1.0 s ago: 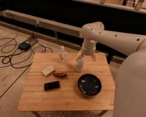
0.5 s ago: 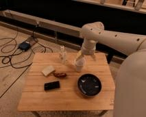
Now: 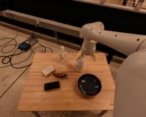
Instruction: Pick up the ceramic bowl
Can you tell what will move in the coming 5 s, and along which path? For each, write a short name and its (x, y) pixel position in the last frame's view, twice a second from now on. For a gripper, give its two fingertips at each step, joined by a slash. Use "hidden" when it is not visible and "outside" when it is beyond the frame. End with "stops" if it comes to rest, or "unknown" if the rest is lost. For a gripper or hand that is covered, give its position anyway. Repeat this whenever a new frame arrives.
robot's right gripper: (77, 62)/(93, 61) (77, 62)/(93, 61) (77, 62)/(93, 61) (77, 62)/(93, 61) (77, 62)/(93, 61) (80, 63)/(95, 63) (87, 69)/(102, 71) (88, 73)/(103, 75) (89, 77)/(105, 79) (89, 79)/(104, 82) (90, 80)/(105, 84)

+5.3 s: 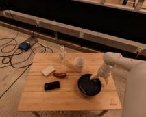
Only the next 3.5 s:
black ceramic bowl: (89, 85) (89, 85) (88, 82) (86, 79) (86, 78) (87, 77) (88, 76) (88, 75)
robot's right gripper: (91, 80)/(105, 84) (94, 81)/(103, 84) (98, 82)/(99, 83) (97, 82)/(97, 82) (97, 79)/(97, 79) (98, 78)/(99, 78) (99, 77)/(100, 77) (99, 77)/(100, 77)

